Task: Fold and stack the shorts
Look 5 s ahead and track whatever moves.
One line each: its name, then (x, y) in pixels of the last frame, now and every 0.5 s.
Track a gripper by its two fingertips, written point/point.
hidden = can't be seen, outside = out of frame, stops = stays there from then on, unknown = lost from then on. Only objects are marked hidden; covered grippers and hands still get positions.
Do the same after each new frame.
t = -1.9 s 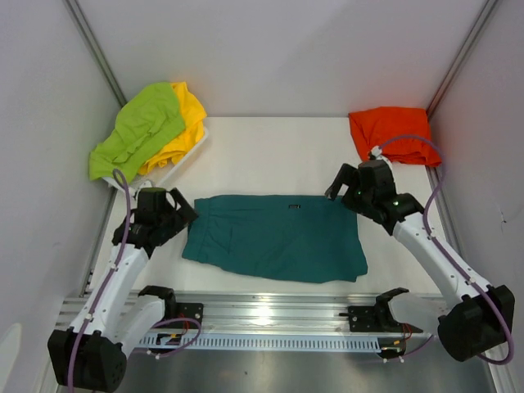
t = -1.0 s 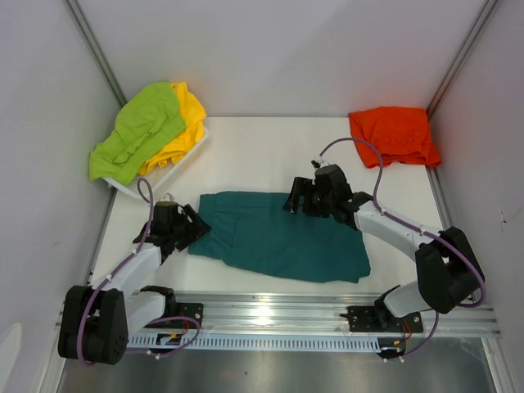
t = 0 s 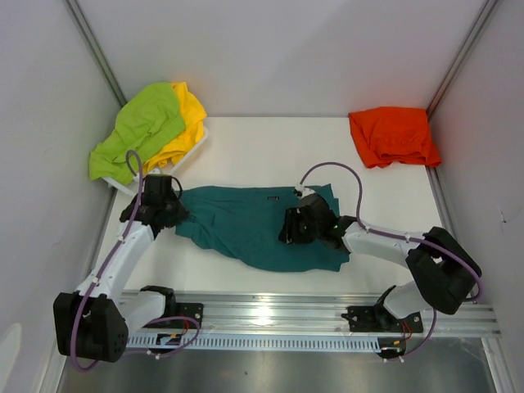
teal shorts: (264, 228) (264, 228) (276, 222) (288, 219) (290, 218) (291, 215) (285, 210) stops
robot's left gripper: (185, 215)/(185, 215) (187, 222)/(187, 222) (198, 239)/(198, 238) (203, 236)/(222, 223) (206, 240)/(225, 228) (212, 235)/(229, 224) (213, 234)/(229, 223) (200, 234)/(217, 220) (202, 241)/(218, 227) (207, 238)/(222, 225) (213, 234)/(227, 221)
robot's right gripper: (279, 237)/(288, 237) (262, 235)/(269, 235) (279, 223)/(285, 224) (295, 212)/(302, 213) (270, 209)/(279, 209) (251, 217)/(259, 217) (245, 213)/(252, 213) (233, 209)/(239, 209) (227, 225)/(227, 225) (231, 227)/(231, 227) (231, 227)/(231, 227)

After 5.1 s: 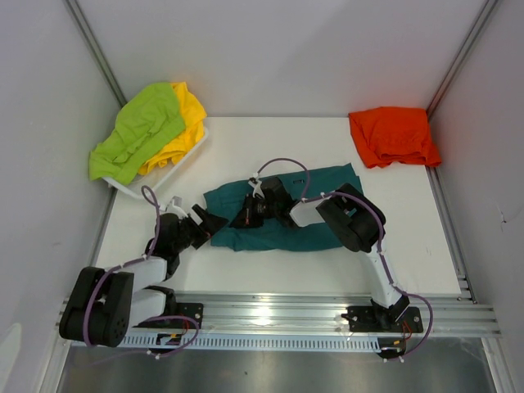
teal shorts: (285, 210) (284, 210) (283, 210) (276, 211) (262, 213) (255, 213) (248, 213) (243, 213) (243, 214) (238, 219) (233, 227)
robot's left gripper: (214, 233)/(227, 221) (216, 231)/(221, 225) (218, 226)/(219, 225) (206, 217)/(207, 216) (196, 211)/(196, 211) (196, 199)/(197, 199) (200, 205)/(201, 205) (195, 201)/(195, 201) (197, 200)/(198, 201) (211, 197)/(211, 197) (227, 206)/(228, 206)
robot's right gripper: (231, 227)/(231, 227) (228, 228)/(228, 228) (232, 226)/(233, 226) (265, 218)/(265, 218) (266, 238)/(266, 238) (221, 247)/(221, 247) (227, 240)/(227, 240) (268, 202)/(271, 202) (294, 217)/(299, 218) (268, 236)/(274, 236) (263, 244)/(277, 244)

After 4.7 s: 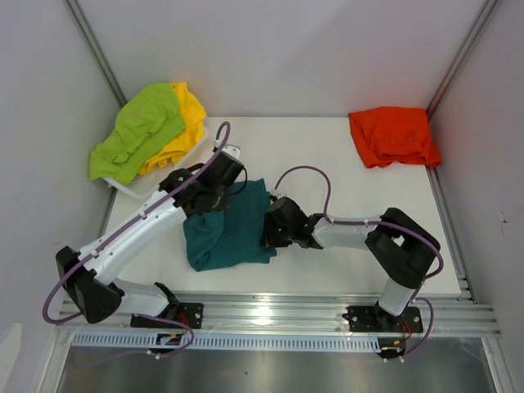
teal shorts: (230, 226) (237, 228) (242, 230) stops
robot's left gripper: (217, 198)/(218, 199) (233, 213)/(234, 213) (241, 217)/(241, 217) (252, 221)/(253, 222) (262, 227)/(269, 230) (259, 223)/(287, 230) (219, 215)/(247, 214) (225, 235)/(250, 236) (232, 253)/(254, 254) (232, 244)/(255, 245) (220, 222)/(244, 220)
robot's right gripper: (262, 243)/(267, 243) (272, 228)/(287, 229) (286, 239)/(292, 240) (278, 240)/(283, 241) (277, 240)/(280, 241) (279, 239)/(284, 240) (287, 232)/(309, 236) (261, 211)/(265, 212) (257, 224)/(259, 225) (255, 214)/(260, 216) (262, 251)/(266, 252)

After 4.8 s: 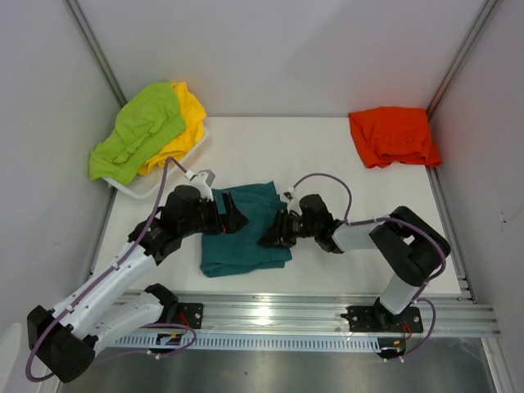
teal shorts: (245, 230) (245, 229) (245, 228) (245, 228) (243, 227) (238, 226) (234, 224) (247, 210) (282, 176) (314, 146) (335, 132)
robot's left gripper: (223, 222)/(247, 220) (221, 223)/(245, 221) (223, 234)/(247, 232) (229, 233)/(253, 231) (223, 238)/(248, 237) (223, 237)/(248, 237) (222, 239)/(247, 239) (224, 240)/(249, 240) (225, 244)/(249, 245) (229, 247)/(254, 248) (238, 240)/(262, 241)
robot's right gripper: (258, 241)/(261, 243) (252, 239)/(263, 244) (278, 216)/(295, 220) (283, 233)/(300, 239) (265, 234)/(281, 241) (254, 230)/(268, 237) (257, 229)/(261, 231) (262, 219)/(266, 221) (305, 175)/(309, 176) (336, 141)/(340, 143) (357, 135)/(360, 137)

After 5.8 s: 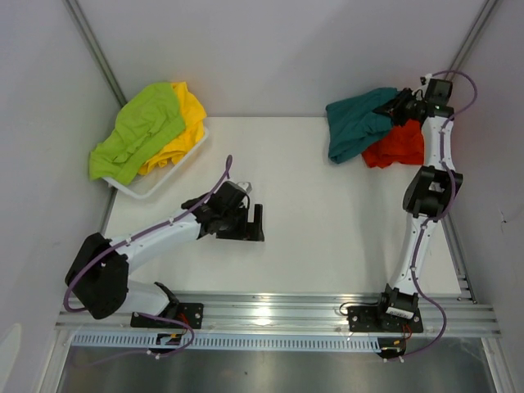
teal shorts: (363, 122) (381, 125) (394, 129) (396, 131) (394, 133) (394, 134) stops
robot's left gripper: (238, 238)/(263, 239) (242, 231)/(268, 232) (247, 230)/(273, 232) (251, 227)/(276, 231) (251, 229)/(277, 232) (251, 223)/(276, 227) (245, 224)/(270, 228) (247, 225)/(271, 230) (246, 223)/(270, 228) stops
robot's right gripper: (375, 112)/(377, 116) (408, 108)/(409, 112) (414, 126)/(416, 129) (417, 134)/(420, 137) (416, 133)/(432, 148) (445, 96)/(467, 112) (383, 114)/(402, 124) (403, 124)/(406, 140) (403, 109)/(403, 125) (402, 100)/(401, 116) (400, 99)/(400, 116)

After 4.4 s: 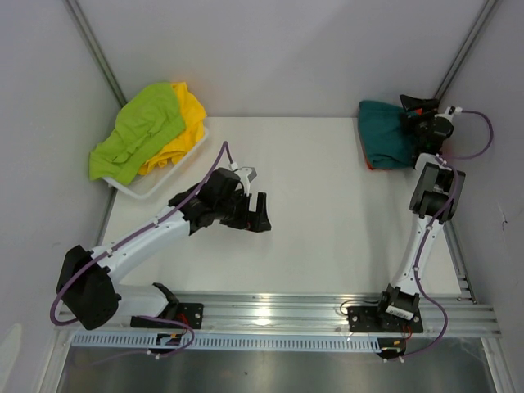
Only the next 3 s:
robot's left gripper: (245, 222)/(270, 227) (243, 222)/(268, 226) (227, 208)/(253, 213) (203, 211)/(230, 215) (190, 215)/(217, 218) stops
robot's right gripper: (402, 97)/(402, 113) (400, 100)/(400, 118) (403, 82)/(412, 100) (329, 185)/(350, 191) (336, 213)/(360, 217) (339, 217)/(363, 221) (340, 219)/(363, 222)

